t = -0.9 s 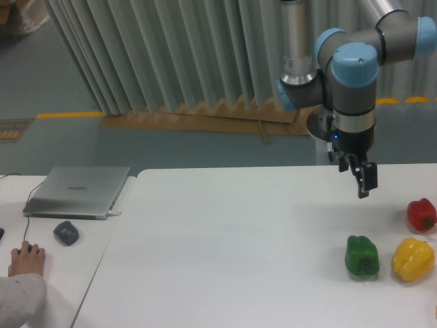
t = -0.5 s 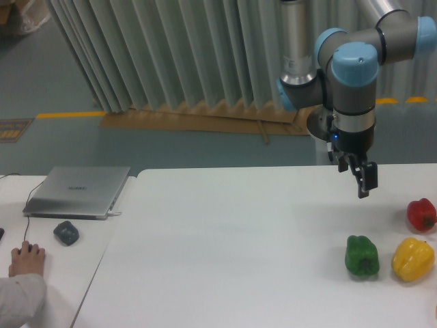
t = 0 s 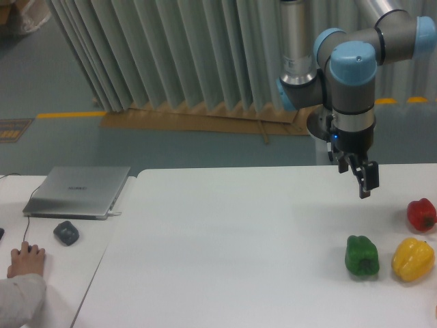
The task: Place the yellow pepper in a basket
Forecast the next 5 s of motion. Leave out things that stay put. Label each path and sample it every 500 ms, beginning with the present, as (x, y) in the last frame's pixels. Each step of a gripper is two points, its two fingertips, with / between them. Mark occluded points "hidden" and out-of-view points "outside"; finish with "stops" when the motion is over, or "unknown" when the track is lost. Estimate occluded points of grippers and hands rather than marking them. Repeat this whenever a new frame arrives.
yellow bell pepper: (412, 260) (412, 260) (412, 260) (412, 260) (412, 260) (412, 260) (412, 260) (412, 260) (412, 260) (410, 256) (405, 238)
gripper: (365, 195)/(345, 173) (366, 196)/(346, 173) (367, 195)/(346, 172) (373, 207)/(349, 186) (415, 221)/(383, 200) (433, 246)/(398, 224) outside/(409, 239) outside/(407, 239) (436, 264)/(408, 246) (425, 259)/(412, 250) (416, 238)/(403, 229)

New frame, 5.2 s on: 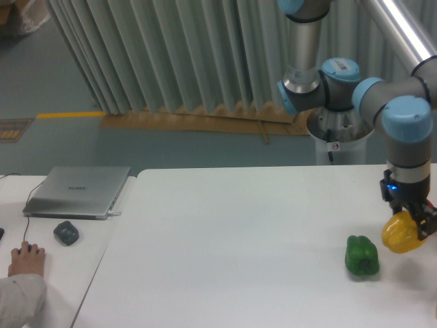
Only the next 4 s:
gripper: (415, 234)/(403, 224) outside outside outside outside outside outside outside outside/(433, 190)

